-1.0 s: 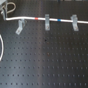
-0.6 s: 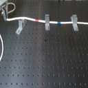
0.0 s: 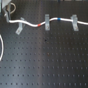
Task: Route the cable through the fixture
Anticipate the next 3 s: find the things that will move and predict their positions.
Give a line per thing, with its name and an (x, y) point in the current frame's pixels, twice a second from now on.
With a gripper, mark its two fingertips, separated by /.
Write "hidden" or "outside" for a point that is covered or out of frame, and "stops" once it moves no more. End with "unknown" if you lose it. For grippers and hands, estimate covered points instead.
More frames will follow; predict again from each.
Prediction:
white cable with colored bands: (35, 26) (35, 35) (37, 40) (36, 39) (36, 38) (36, 37) (36, 37)
robot gripper: (8, 23)/(10, 21) (12, 25)/(15, 24) (16, 28)/(18, 27) (16, 20)/(18, 18) (21, 14)/(23, 12) (20, 17)/(21, 15) (19, 19)/(20, 17)

